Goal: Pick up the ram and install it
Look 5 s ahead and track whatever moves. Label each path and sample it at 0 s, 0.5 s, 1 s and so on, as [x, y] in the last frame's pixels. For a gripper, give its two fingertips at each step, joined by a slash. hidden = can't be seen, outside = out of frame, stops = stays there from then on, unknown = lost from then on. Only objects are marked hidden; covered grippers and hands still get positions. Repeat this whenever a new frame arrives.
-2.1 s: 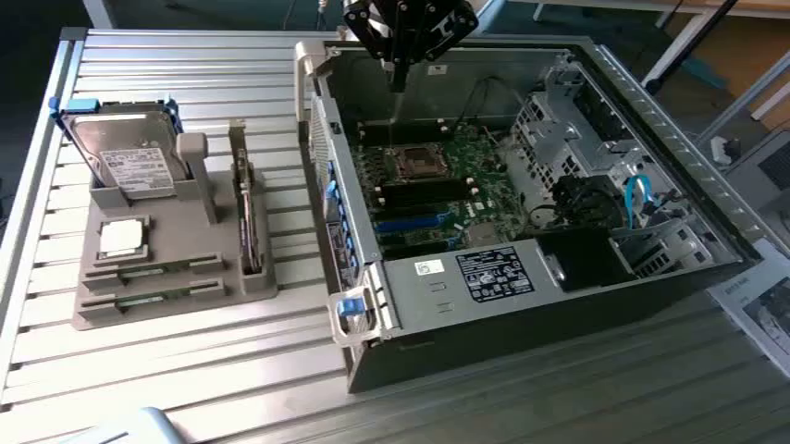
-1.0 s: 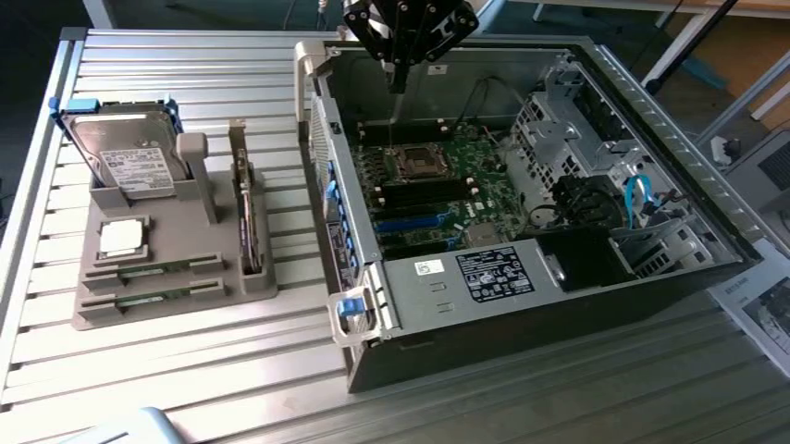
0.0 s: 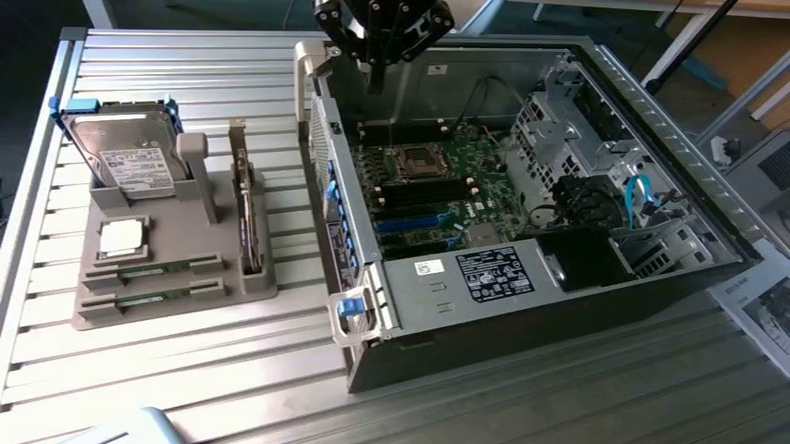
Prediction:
black robot gripper: [372, 91]/[379, 91] [353, 92]/[360, 92] [334, 93]/[341, 93] [311, 94]/[318, 94] [286, 95]/[294, 95] [270, 95]/[278, 95] [255, 96]/[263, 96] [233, 97]/[240, 97] [208, 98]/[215, 98] [180, 98]/[188, 98] [163, 99]/[171, 99]

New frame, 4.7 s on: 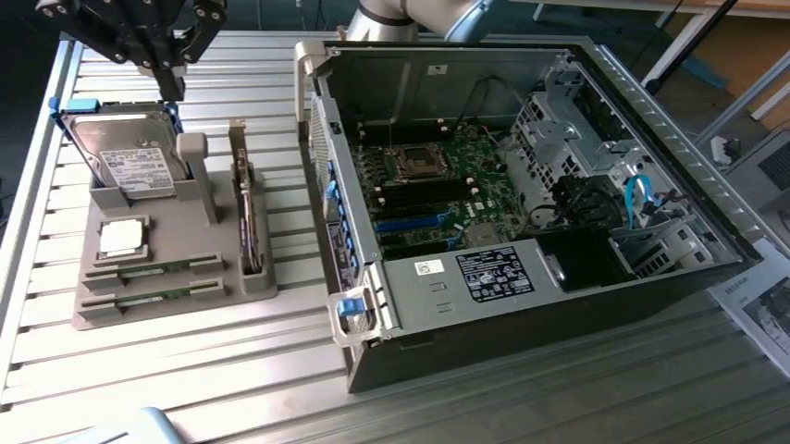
black robot gripper: [169, 99]/[176, 99] [160, 99]/[167, 99] [150, 100]/[158, 99] [141, 101]/[148, 100] [133, 101]/[140, 100] [132, 101]/[139, 99] [131, 100]/[138, 99] [130, 100]/[137, 99] stops

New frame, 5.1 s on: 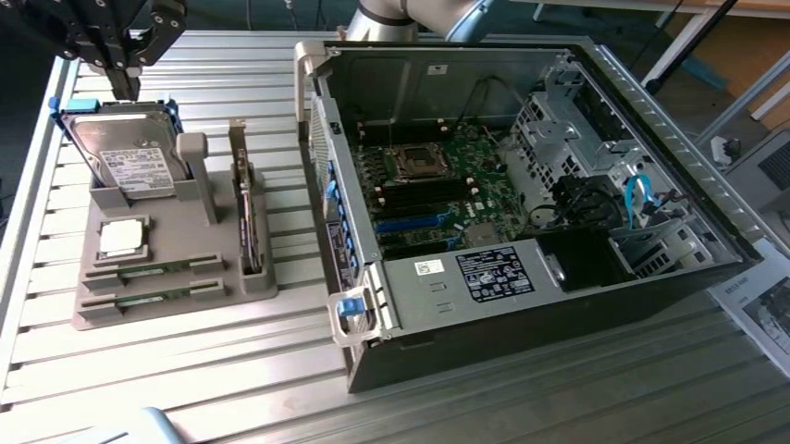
black robot gripper: [123, 99]/[131, 99] [123, 101]/[130, 100] [122, 102]/[130, 102] [122, 104]/[129, 103] [121, 106]/[128, 105] [121, 107]/[128, 107] [120, 112]/[127, 112] [118, 121]/[126, 121] [118, 125]/[126, 125] [117, 132]/[125, 132] [117, 137]/[124, 137]

